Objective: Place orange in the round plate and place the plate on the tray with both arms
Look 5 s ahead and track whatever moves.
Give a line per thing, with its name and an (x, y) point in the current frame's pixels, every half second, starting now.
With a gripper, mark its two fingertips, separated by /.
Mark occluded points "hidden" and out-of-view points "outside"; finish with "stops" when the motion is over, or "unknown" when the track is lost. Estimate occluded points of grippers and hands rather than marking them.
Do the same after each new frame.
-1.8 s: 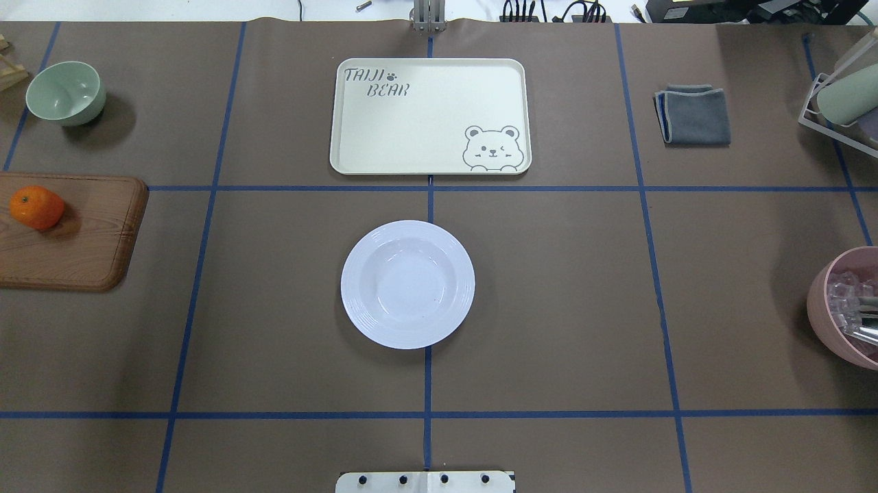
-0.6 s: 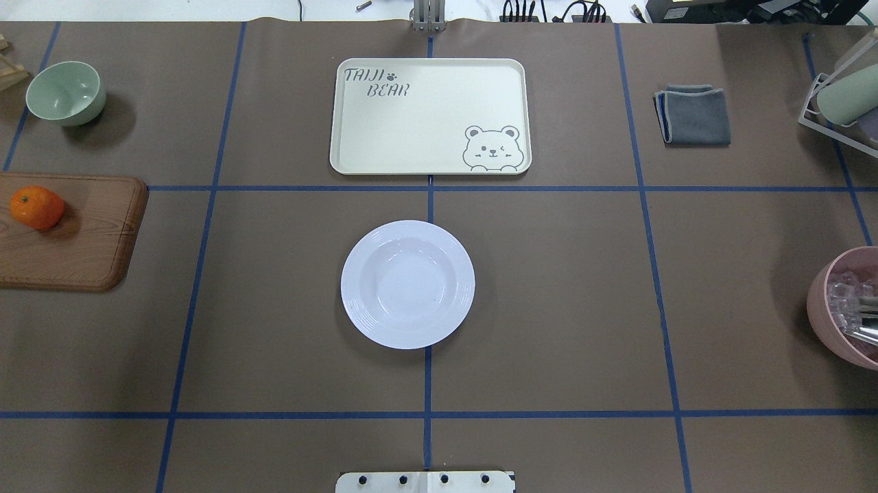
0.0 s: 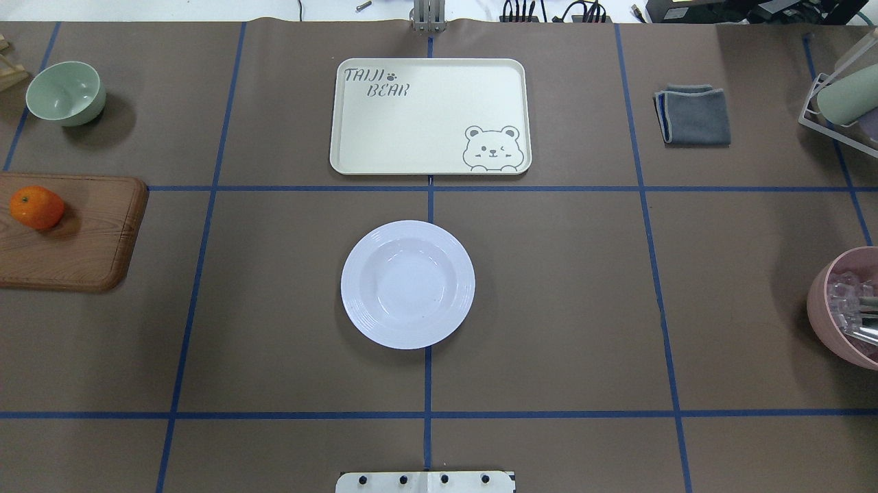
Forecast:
orange: (37, 207) (37, 207) (37, 207) (38, 207) (39, 208) (89, 190) (242, 190) (348, 244) (372, 260) (385, 269) (396, 276)
robot's left gripper: outside outside outside/(33, 187) outside/(49, 200) (14, 203)/(56, 209) (50, 177)/(90, 179) (215, 182)/(259, 172) (333, 252)/(376, 240) (365, 276)/(404, 265) (386, 285)/(425, 275) (386, 282)/(426, 272)
robot's right gripper: outside outside outside outside outside outside outside outside (782, 151)/(829, 159) (699, 141)/(742, 157) (658, 159)/(699, 174)

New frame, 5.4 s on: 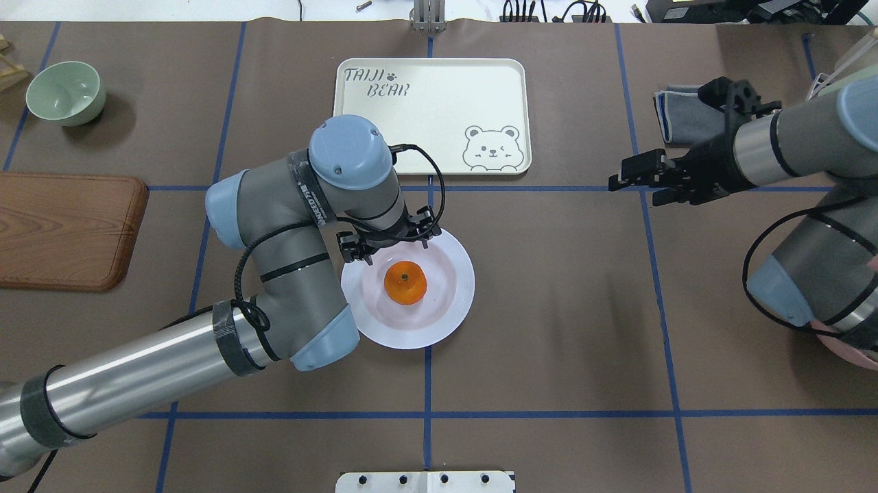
orange: (405, 282) (405, 282) (405, 282) (405, 282) (405, 282) (405, 282) (405, 282) (403, 281) (394, 277) (385, 273) (377, 253)
white round plate: (407, 283) (407, 283) (407, 283) (407, 283) (407, 283) (407, 283) (407, 283) (406, 283) (397, 279) (387, 275) (384, 262)
robot's left gripper: (369, 255)/(420, 241) (292, 175)/(348, 166) (174, 91)/(234, 87) (99, 55)/(164, 55) (74, 48)/(139, 50) (56, 43)/(122, 42) outside/(64, 62) outside/(20, 84) outside outside outside
robot's right gripper: (610, 186)/(650, 201) (555, 221)/(593, 237) (491, 217)/(525, 240) (466, 233)/(497, 258) (458, 252)/(488, 276) (444, 267)/(475, 290) (435, 273)/(466, 296) (429, 274)/(460, 297) (425, 275)/(454, 295) (423, 275)/(436, 285) (422, 266)/(425, 269)

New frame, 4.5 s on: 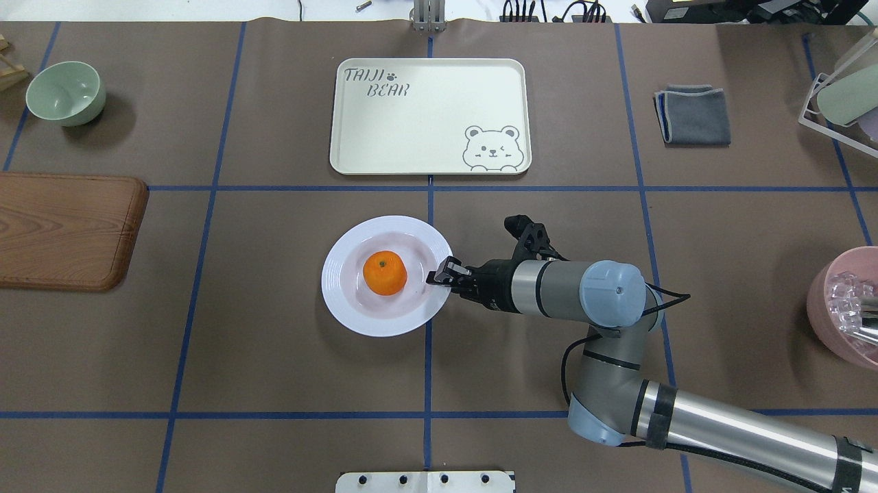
orange: (384, 273) (377, 252) (384, 205) (413, 123) (424, 92) (428, 101) stops
white round plate: (387, 275) (384, 262) (394, 220) (421, 136) (431, 103) (435, 112) stops
robot's right gripper: (423, 275)/(434, 283) (421, 265)/(425, 268) (434, 222)/(437, 225) (459, 138)/(462, 142) (463, 113)/(466, 117) (464, 129)/(467, 132) (480, 128)/(504, 147) (590, 134)/(638, 145) (798, 167)/(857, 157) outside outside

